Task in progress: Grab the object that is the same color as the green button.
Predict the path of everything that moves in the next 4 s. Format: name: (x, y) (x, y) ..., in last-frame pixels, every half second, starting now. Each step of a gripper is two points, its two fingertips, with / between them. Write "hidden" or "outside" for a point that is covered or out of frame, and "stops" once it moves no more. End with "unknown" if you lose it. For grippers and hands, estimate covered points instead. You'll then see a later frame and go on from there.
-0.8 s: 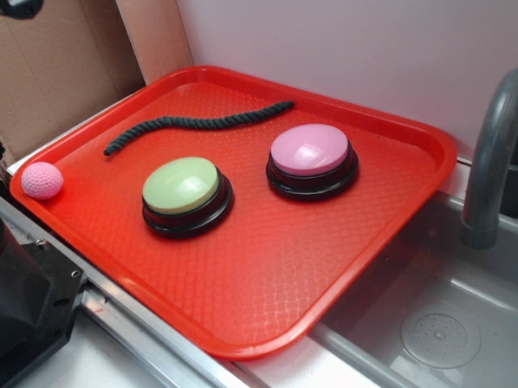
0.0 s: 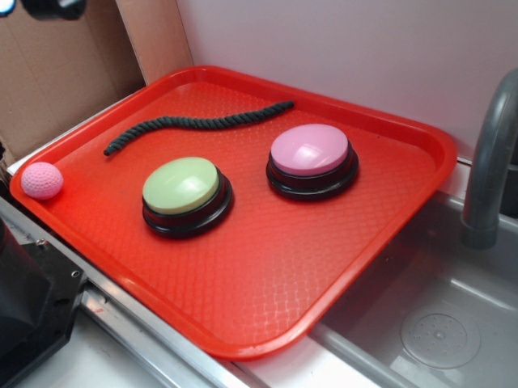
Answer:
dark green rope: (197, 124) (197, 124) (197, 124) (197, 124) (197, 124) (197, 124) (198, 125) (197, 120) (179, 103)
robot's right gripper: (11, 16)/(68, 18) (67, 33)/(137, 16) (113, 85)/(168, 59) (152, 119)/(193, 93) (171, 139)/(206, 111) (182, 137)/(209, 115) (189, 134)/(203, 123) (189, 136)/(201, 129) (166, 64)/(183, 61)

